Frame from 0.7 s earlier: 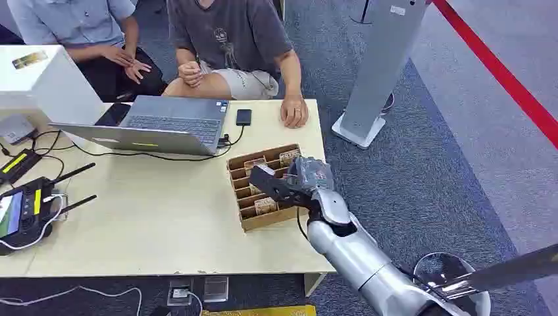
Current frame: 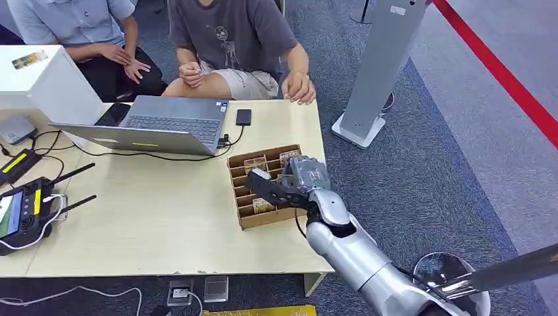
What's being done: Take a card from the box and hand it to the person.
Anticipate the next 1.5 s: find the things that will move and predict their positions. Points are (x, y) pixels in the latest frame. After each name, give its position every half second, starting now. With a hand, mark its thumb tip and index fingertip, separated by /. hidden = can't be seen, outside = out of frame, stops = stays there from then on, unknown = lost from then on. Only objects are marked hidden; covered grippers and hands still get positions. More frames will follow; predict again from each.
small printed card: (286, 176) (264, 152) (278, 118) (287, 98)
gloved robot hand: (284, 179)/(286, 172) (266, 156)/(264, 148) (281, 122)/(282, 113) (289, 101)/(292, 93)
right hand of person in dark T-shirt: (285, 96)/(290, 100) (271, 94)/(280, 100) (278, 98)/(287, 101) (282, 100)/(291, 101)

